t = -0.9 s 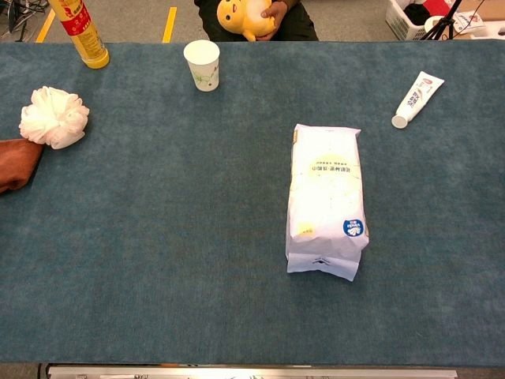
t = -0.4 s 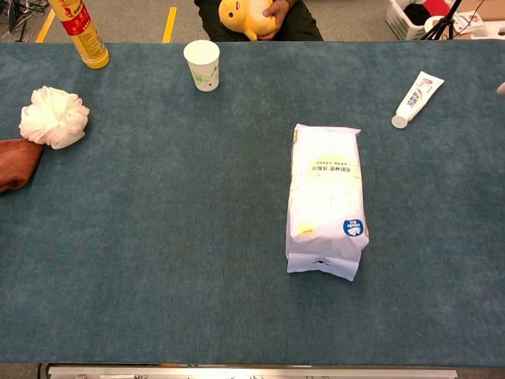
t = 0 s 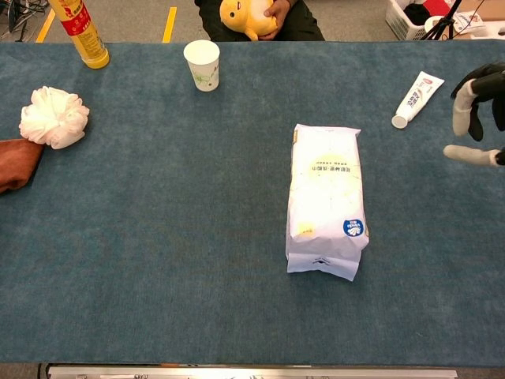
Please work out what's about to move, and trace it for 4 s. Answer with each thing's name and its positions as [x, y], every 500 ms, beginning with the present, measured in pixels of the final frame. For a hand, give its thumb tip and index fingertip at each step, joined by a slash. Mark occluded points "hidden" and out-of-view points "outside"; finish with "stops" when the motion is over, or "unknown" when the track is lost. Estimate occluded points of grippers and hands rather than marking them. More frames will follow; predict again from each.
five-fingered robot hand: [445, 151]/[459, 133] [352, 163]/[413, 150] [314, 172]/[366, 159] [306, 191]/[352, 179] [300, 197]/[346, 184] [298, 202]/[342, 190] [315, 173]/[366, 163] [396, 132]/[436, 128] outside

